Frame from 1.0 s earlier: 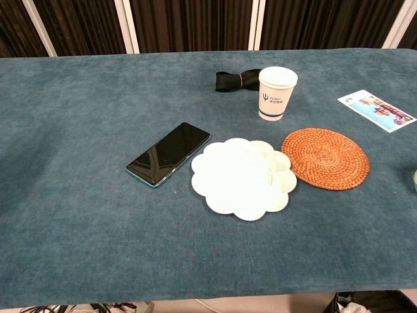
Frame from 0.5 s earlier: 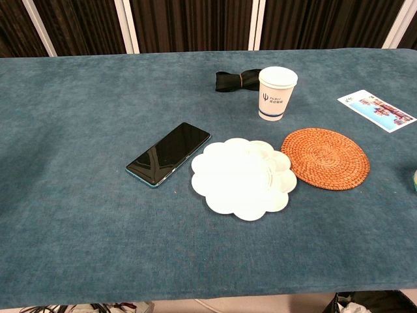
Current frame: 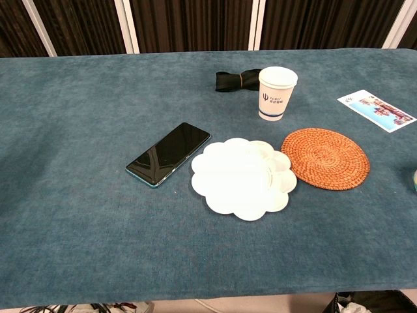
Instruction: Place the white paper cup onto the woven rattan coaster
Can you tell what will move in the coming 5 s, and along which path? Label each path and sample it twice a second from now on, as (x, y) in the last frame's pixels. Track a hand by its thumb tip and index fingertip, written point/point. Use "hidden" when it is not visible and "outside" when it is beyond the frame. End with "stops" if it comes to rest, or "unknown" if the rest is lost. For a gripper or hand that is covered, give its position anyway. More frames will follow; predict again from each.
white paper cup: (276, 93) (276, 93) (276, 93) (276, 93) (276, 93) (276, 93) (272, 92) (270, 82) (297, 100) (324, 123) (334, 131)
black five-fingered robot hand: outside outside (356, 70)/(369, 9) (330, 103)/(343, 51) (297, 113)/(315, 69) (267, 105)/(285, 64) (262, 97)/(277, 67) (260, 83)/(274, 56) (289, 102)/(298, 71) (315, 129)/(318, 90) (323, 142)/(323, 94)

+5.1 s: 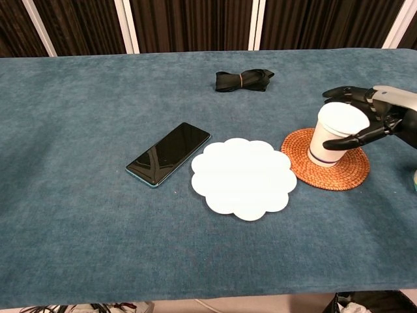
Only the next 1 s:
black five-fingered robot hand: (324, 145)/(324, 95) (366, 110)/(363, 46) outside

